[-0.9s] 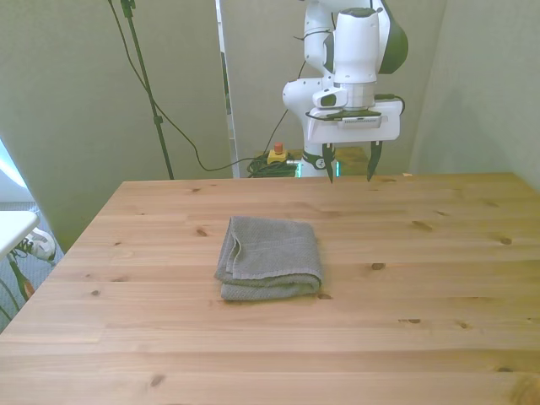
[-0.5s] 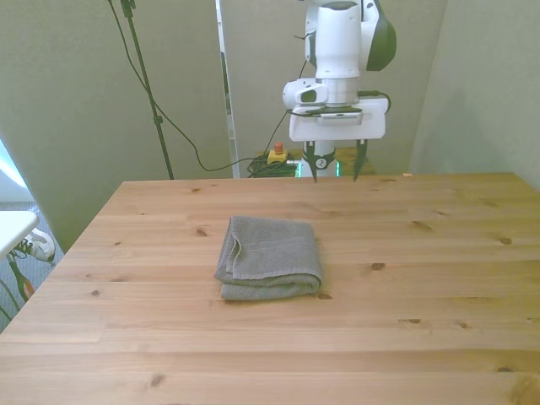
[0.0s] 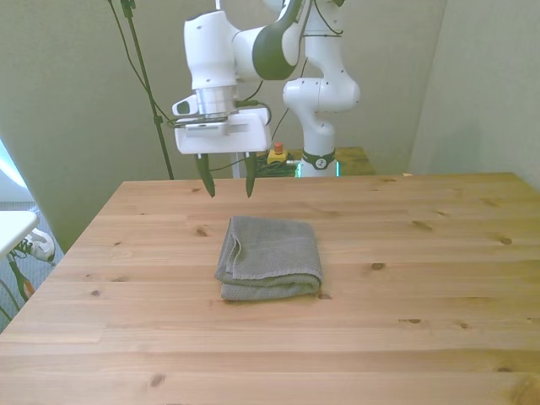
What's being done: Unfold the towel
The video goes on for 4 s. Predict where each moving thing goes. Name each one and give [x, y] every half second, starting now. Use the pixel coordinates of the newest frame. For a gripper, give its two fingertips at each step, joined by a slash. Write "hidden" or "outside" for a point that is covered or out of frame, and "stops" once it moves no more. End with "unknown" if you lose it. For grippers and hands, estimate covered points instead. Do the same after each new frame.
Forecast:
gray towel: [270, 257] [270, 257] [270, 257] [270, 257] [288, 257] [305, 257] [323, 257] [325, 262] [326, 265]
gripper: [214, 193]/[247, 193] [214, 223]/[246, 218] [219, 229]/[251, 221] [227, 229]/[246, 223] [233, 226]/[239, 224] [275, 199]/[275, 199] [385, 202]/[385, 202] [401, 216]/[403, 215] [366, 215]/[387, 211]

